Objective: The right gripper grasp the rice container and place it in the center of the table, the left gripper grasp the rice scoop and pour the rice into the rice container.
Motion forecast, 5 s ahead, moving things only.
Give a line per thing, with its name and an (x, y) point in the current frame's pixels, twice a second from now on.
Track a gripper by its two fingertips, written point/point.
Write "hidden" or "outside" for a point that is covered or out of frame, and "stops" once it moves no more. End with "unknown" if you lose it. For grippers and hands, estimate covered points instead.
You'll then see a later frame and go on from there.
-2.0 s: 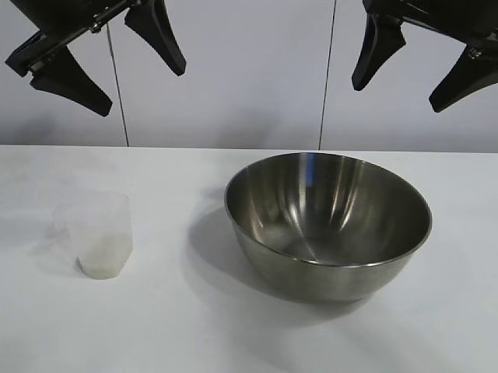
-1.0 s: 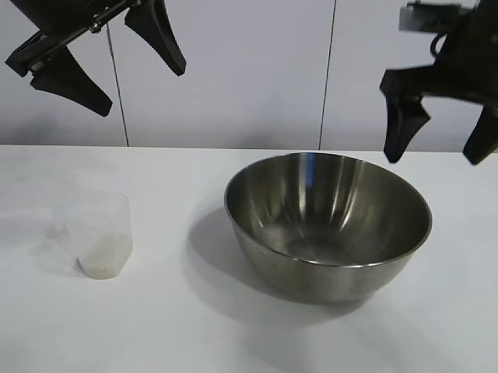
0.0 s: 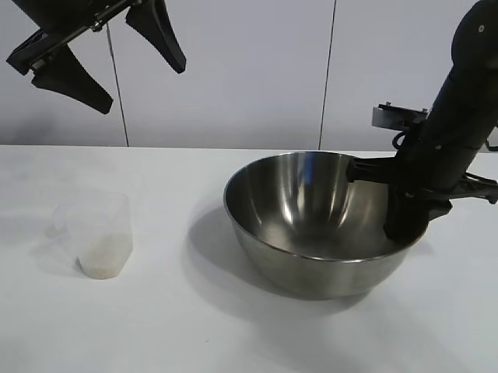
steel bowl: (327, 223) (322, 215) (315, 185) (277, 204) (265, 221) (263, 225) stops
robot's left gripper: (121, 106)/(166, 82) (121, 106)/(166, 82) (121, 106)/(166, 82) (121, 106)/(166, 82) (121, 106)/(167, 82) (121, 106)/(167, 82) (123, 101)/(168, 76) (119, 74)/(161, 57) (79, 24)/(121, 46) outside/(44, 171) outside/(40, 282)
robot's right gripper: (400, 243)/(403, 244) (396, 240)/(397, 240) (387, 208)/(388, 209) (350, 219)/(351, 219) (338, 233)/(339, 233) (315, 207)/(352, 215) (347, 122)/(394, 137) (353, 116)/(400, 133) stops

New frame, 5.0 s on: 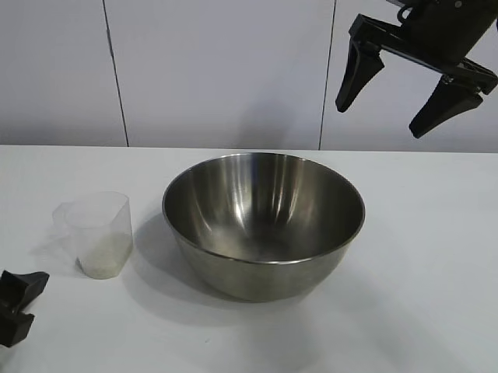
clear plastic scoop cup: (97, 233) (97, 233) (97, 233) (97, 233) (97, 233) (97, 233) (97, 232) (97, 229) (92, 212) (123, 151) (167, 114)
white rice: (104, 257) (104, 257) (104, 257) (104, 257) (104, 257) (104, 257) (104, 256) (101, 253) (94, 236) (119, 175) (156, 135)
robot's left gripper: outside/(39, 289) (8, 266)/(50, 284) (17, 243)/(55, 259) (27, 257)/(64, 271) (36, 248)/(73, 261) (38, 232)/(75, 246) (48, 225)/(77, 235) (73, 221)/(82, 224) (82, 202)/(82, 202) (95, 119)/(95, 119) (171, 74)/(171, 74)
robot's right gripper: (355, 118)/(402, 134) (356, 119)/(403, 135) (357, 120)/(404, 135) (358, 122)/(406, 138) (358, 123)/(406, 138) (358, 123)/(406, 138) (358, 123)/(406, 138) (358, 123)/(407, 138) (358, 123)/(407, 138) (357, 130)/(405, 145) (357, 129)/(404, 144)

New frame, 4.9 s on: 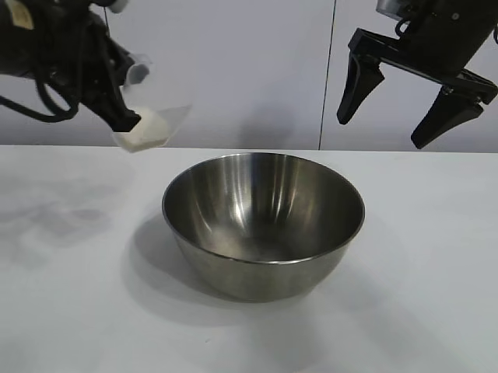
clear plastic scoop cup: (154, 107) (209, 134) (240, 151) (250, 147) (251, 146) (252, 145) (277, 141) (267, 62) hidden (106, 129) (103, 187)
white rice: (143, 131) (197, 149) (239, 181) (257, 224) (258, 236) (259, 245) stops
robot's left gripper: (151, 79)/(151, 79) (236, 103)/(236, 103) (274, 123)/(274, 123) (295, 119)/(295, 119) (303, 129)/(303, 129) (305, 131)/(304, 131) (311, 111)/(311, 112) (278, 28)/(278, 28) outside (79, 102)/(79, 102) (92, 179)/(92, 179)

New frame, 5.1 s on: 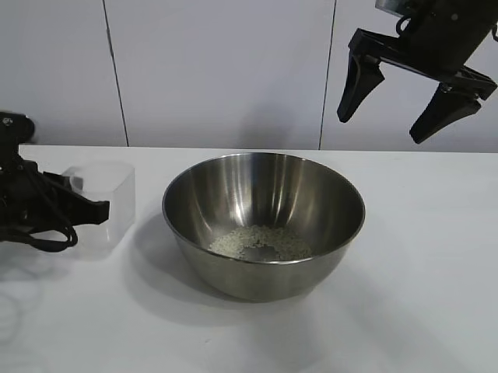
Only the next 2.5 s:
clear plastic scoop cup: (103, 206) (110, 220) (126, 222) stops
robot's left gripper: (90, 194)/(90, 194) (97, 218)/(97, 218) (79, 228)/(108, 235) (29, 212)/(78, 220) (19, 130)/(74, 127) (105, 98)/(155, 81)
robot's right gripper: (357, 127)/(404, 140) (357, 127)/(404, 140) (358, 128)/(404, 141) (358, 129)/(405, 143) (358, 129)/(405, 143) (345, 122)/(391, 140)

